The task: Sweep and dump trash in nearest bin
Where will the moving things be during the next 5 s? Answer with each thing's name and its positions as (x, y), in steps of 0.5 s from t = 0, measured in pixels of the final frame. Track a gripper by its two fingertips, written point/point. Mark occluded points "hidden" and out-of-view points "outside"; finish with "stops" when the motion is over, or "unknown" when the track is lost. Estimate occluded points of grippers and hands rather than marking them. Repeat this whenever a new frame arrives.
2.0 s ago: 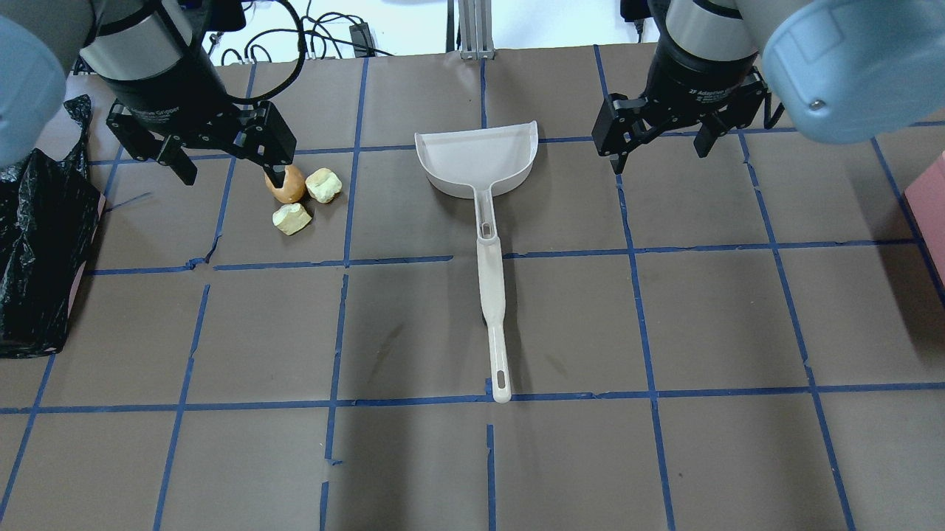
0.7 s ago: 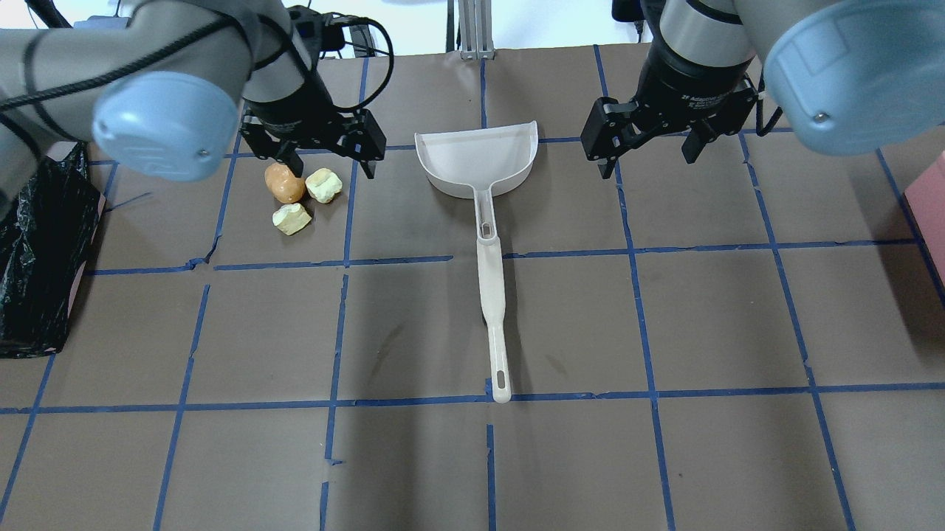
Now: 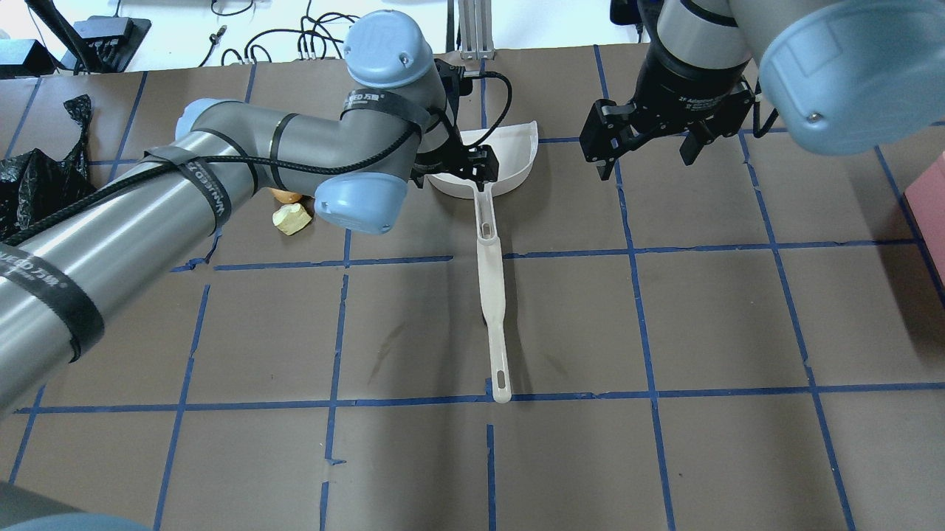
white dustpan: (478, 168) (478, 168) (478, 168) (478, 168) (474, 162) (463, 145) (452, 128) (397, 122) (334, 117) (268, 126) (192, 175)
robot's left gripper: (427, 185)/(483, 187) (463, 211)/(517, 211) (470, 229)/(521, 227) (475, 230)/(517, 228) (485, 231)/(508, 230) (479, 216)/(499, 215) (433, 167)/(452, 165) (391, 141)/(412, 139) (294, 134)/(315, 134) (196, 151)/(217, 155) (89, 200)/(105, 209)
robot's right gripper: (605, 172)/(682, 159) (605, 174)/(682, 160) (605, 177)/(682, 164) (604, 176)/(681, 163) (602, 176)/(679, 163) (599, 177)/(676, 165) (582, 208)/(658, 200) (533, 259)/(604, 250) (478, 296)/(542, 288) (477, 345)/(536, 337) (482, 363)/(534, 355)

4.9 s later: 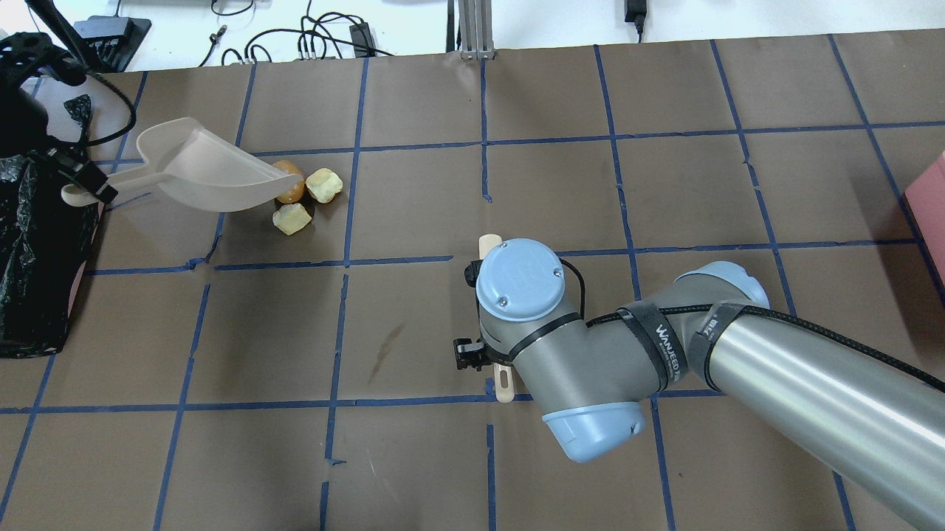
white dustpan: (196, 170) (169, 202) (170, 211) (177, 216) (190, 217) (202, 214) stops
white hand brush: (496, 313) (496, 313) (494, 307) (490, 294) (482, 261) (433, 236) (361, 225) (328, 214) (295, 205) (264, 208) (239, 216)
round brown bread roll: (285, 181) (285, 181) (285, 181) (285, 181) (285, 181) (285, 181) hidden hidden hidden (186, 201) hidden
robot's left gripper: (104, 192)/(121, 201) (47, 223)/(58, 235) (52, 223)/(57, 239) (69, 219)/(72, 235) (84, 222)/(86, 238) (102, 223)/(104, 238) (108, 222)/(110, 237) (113, 224)/(115, 239) (109, 230)/(111, 244) stops
robot's right gripper: (481, 363)/(535, 354) (487, 364)/(529, 358) (498, 364)/(515, 362) (492, 343)/(509, 340) (475, 310)/(493, 310) (402, 275)/(418, 281) (331, 265)/(345, 271) (300, 264)/(314, 269) (286, 253)/(300, 255) (264, 250)/(279, 247) (241, 262)/(256, 255)

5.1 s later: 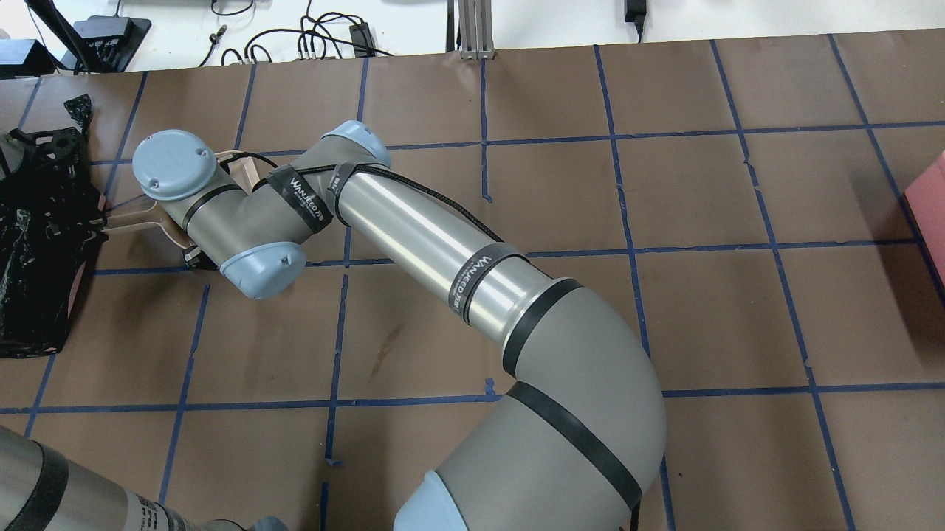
white dustpan: (202, 214) (197, 215) (198, 212) (205, 206) (213, 197) (213, 190) (213, 183) (208, 174) (197, 163) (134, 154) (63, 146)
white hand brush: (236, 217) (273, 203) (345, 231) (422, 260) (471, 293) (484, 311) (488, 319) stops
round brown bread roll: hidden (185, 196) (185, 193) (190, 187) (195, 179) (196, 171) (198, 165) (192, 158) (179, 148) hidden hidden
pale yellow bread chunk: hidden hidden (219, 196) (224, 190) (229, 181) (230, 173) (231, 166) (226, 159) (213, 147) (144, 135) (64, 124)
pale yellow bread chunk: hidden (207, 237) (207, 236) (213, 229) (220, 221) (222, 212) (224, 205) (220, 196) (210, 185) (141, 173) (61, 161)
robot's left gripper: (108, 232)/(110, 246) (99, 237)/(102, 251) (98, 235)/(101, 250) (105, 228)/(108, 243) (115, 221)/(119, 234) (116, 210)/(121, 223) (118, 203)/(124, 217) (115, 196)/(121, 209) (103, 189)/(110, 202) (71, 180)/(79, 192) outside
robot's right gripper: (241, 261)/(256, 255) (271, 249)/(287, 244) (348, 288)/(366, 285) (448, 321)/(466, 319) (481, 346)/(499, 345) (489, 364)/(506, 363) (489, 372)/(507, 370) (490, 375)/(508, 374) (485, 375)/(513, 373) (468, 350)/(520, 344) (480, 282)/(542, 275)

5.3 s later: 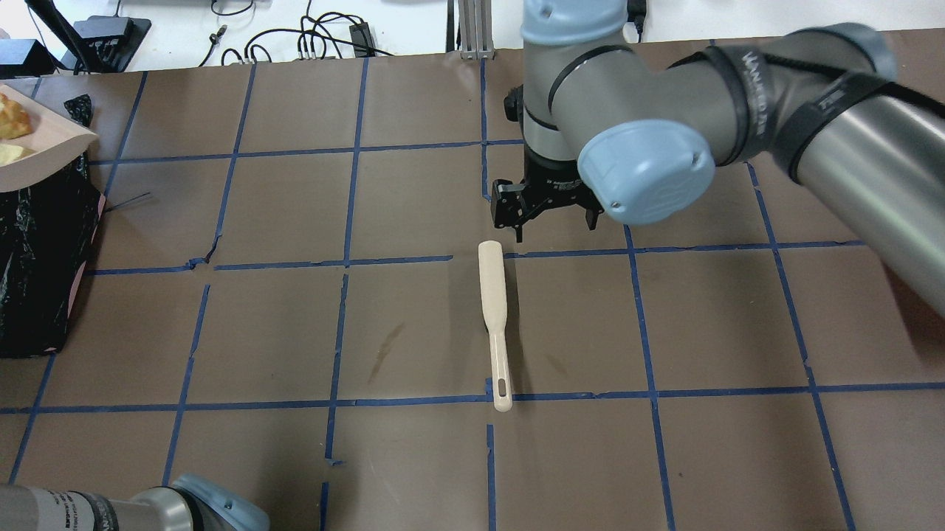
white dustpan: (15, 140) hidden hidden hidden hidden hidden (52, 115) (150, 102) (298, 89) (398, 91) (448, 110)
pale yellow bread chunk: (10, 117) hidden hidden hidden hidden (2, 255) (2, 255) (2, 255) (2, 255) hidden hidden
pale yellow bread chunk: (7, 153) hidden hidden (2, 263) hidden hidden hidden hidden hidden hidden hidden
robot's left gripper: outside outside outside outside outside outside outside (7, 100)/(19, 110) (214, 92)/(229, 100) (334, 100)/(350, 105) (402, 119)/(420, 122)
robot's right gripper: (520, 237)/(587, 226) (599, 172)/(672, 158) (661, 157)/(737, 140) (673, 137)/(754, 126) (668, 140)/(751, 133) (667, 150)/(750, 141) (666, 155)/(749, 146) (668, 156)/(751, 146) (668, 157)/(751, 146) (665, 155)/(748, 144) (658, 158)/(741, 145)

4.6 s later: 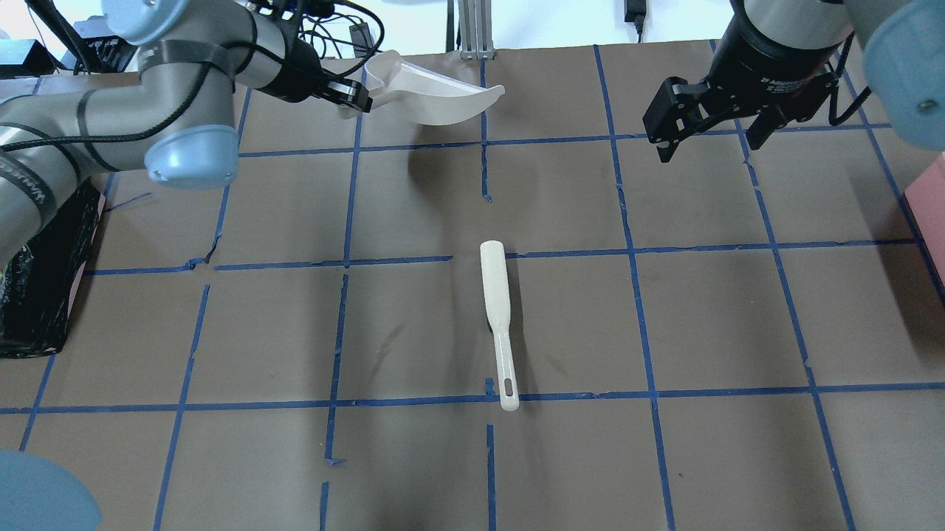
white dustpan: (425, 91) (457, 117) (479, 138) (481, 146) (483, 157) (488, 167) (492, 170) (498, 173) stops
robot's left gripper: (356, 103)/(373, 108) (414, 127)/(432, 130) (436, 156)/(456, 158) (446, 163)/(466, 165) (456, 174)/(476, 176) (460, 194)/(481, 195) (466, 199)/(486, 200) (476, 202)/(496, 204) (477, 203)/(497, 205) (463, 193)/(503, 196) (397, 160)/(455, 167)

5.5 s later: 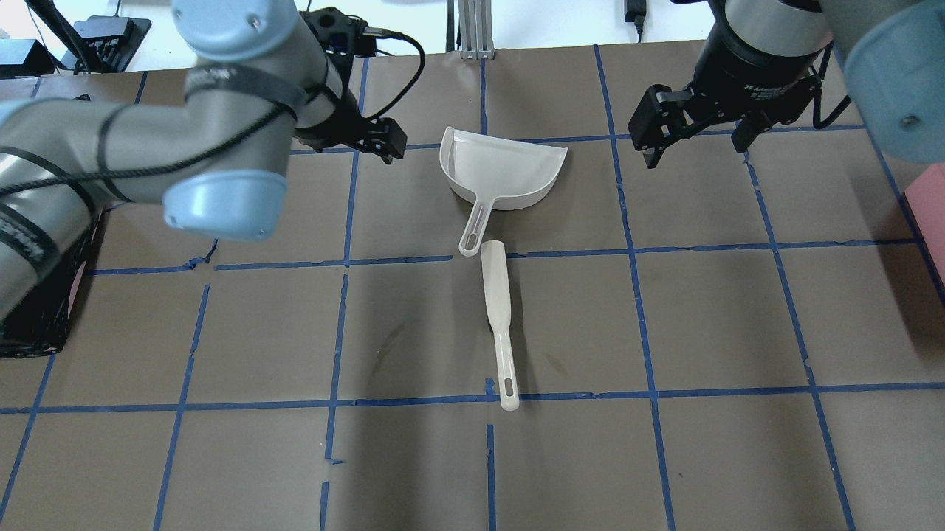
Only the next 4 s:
robot's left gripper: (309, 145)/(374, 154) (179, 132)/(257, 131) (166, 143)/(246, 142) (171, 146)/(250, 145) (171, 143)/(250, 141) (171, 140)/(250, 138) (167, 139)/(246, 137) (163, 142)/(242, 139) (159, 139)/(239, 136)

